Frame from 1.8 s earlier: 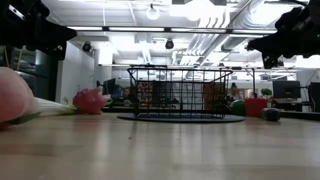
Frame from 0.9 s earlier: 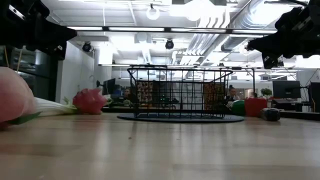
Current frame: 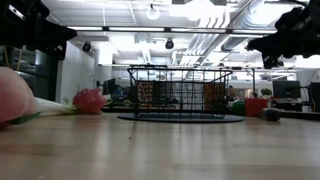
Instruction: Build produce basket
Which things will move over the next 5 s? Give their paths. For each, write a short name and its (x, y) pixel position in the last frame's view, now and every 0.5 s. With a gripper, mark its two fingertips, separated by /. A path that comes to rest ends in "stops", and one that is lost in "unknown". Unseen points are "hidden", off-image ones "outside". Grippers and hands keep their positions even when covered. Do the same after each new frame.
robot's left gripper: (80, 34)/(80, 34) (80, 34)/(80, 34) (80, 34)/(80, 34) (80, 34)/(80, 34) (80, 34)/(80, 34) (80, 34)/(80, 34) (84, 18)/(83, 16) outside outside (102, 1)/outside (82, 36)/(96, 19)

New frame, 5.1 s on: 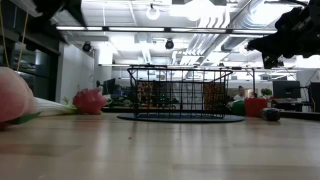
celery stalk: (52, 107) (52, 107) (52, 107) (52, 107) (50, 106) (45, 100) (50, 66) (113, 12) (159, 16) (180, 44) (180, 74)
robot's left gripper: (68, 47)/(87, 34) (39, 79)/(67, 78) (37, 92)/(64, 98) (35, 115)/(65, 118) (44, 116)/(65, 117) (36, 107)/(46, 108) (54, 73)/(63, 72) (119, 12)/(123, 7) (176, 0)/outside (181, 50)/(184, 50) (171, 82)/(173, 83)

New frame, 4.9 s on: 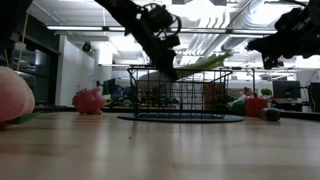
celery stalk: (180, 72) (181, 83) (184, 83) (184, 87) (183, 92) stops
robot's left gripper: (173, 78)/(175, 79) (174, 86)/(177, 88) (175, 86)/(178, 88) (173, 86)/(179, 89) (171, 62)/(178, 62) (156, 14)/outside outside outside outside outside outside
robot's right gripper: (248, 47)/(248, 47) (248, 47)/(248, 47) (248, 47)/(248, 47) (248, 47)/(248, 47) (248, 47)/(248, 47) (248, 47)/(248, 47) (245, 35)/(245, 35) outside outside (248, 45)/(258, 51) (260, 102)/(284, 108)

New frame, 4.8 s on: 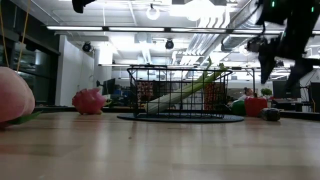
dark green cucumber: (270, 114) (275, 114) (280, 114) (264, 74) (215, 25) (182, 56) (182, 79) (182, 102) (182, 111) stops
robot's left gripper: outside outside outside outside outside (104, 1)/outside (104, 2)/outside (104, 2)/outside outside stops
robot's right gripper: (263, 86)/(285, 91) (262, 110)/(287, 115) (270, 118)/(287, 119) (265, 70)/(272, 70) (208, 18)/(211, 21) (195, 67)/(193, 67) (202, 84)/(198, 84) (211, 79)/(203, 80) (211, 31)/(214, 38) (221, 18)/(227, 30) (222, 25)/(230, 35)

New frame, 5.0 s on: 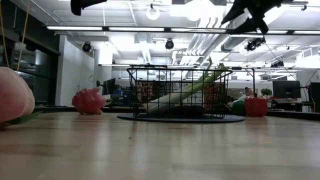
red bell pepper: (255, 107) (255, 107) (255, 107) (255, 107) (255, 107) (255, 107) (257, 107) (259, 107) (259, 102) (239, 54) (212, 1)
robot's right gripper: (222, 25)/(230, 35) (238, 73)/(251, 76) (251, 94)/(266, 91) (242, 88)/(256, 88) (244, 88)/(260, 88) (242, 95)/(264, 96) (248, 102)/(270, 99) (247, 106)/(269, 103) (250, 106)/(266, 104) (227, 40)/(239, 44) outside/(208, 3)

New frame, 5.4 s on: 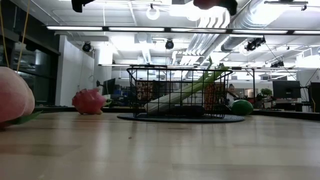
red bell pepper: (206, 1) (194, 48) (198, 65) (201, 82) (202, 85) (201, 94) (197, 99) (192, 102) (187, 105) stops
robot's left gripper: outside outside outside outside outside outside outside outside outside (105, 1)/outside (99, 40)/(110, 34)
robot's right gripper: outside/(203, 3) (189, 46)/(193, 53) (192, 83)/(201, 85) (191, 85)/(205, 87) (190, 85)/(206, 88) (190, 84)/(206, 88) (185, 68)/(203, 75) (199, 7)/(202, 27) outside/(205, 2) outside/(205, 2) outside/(205, 4)

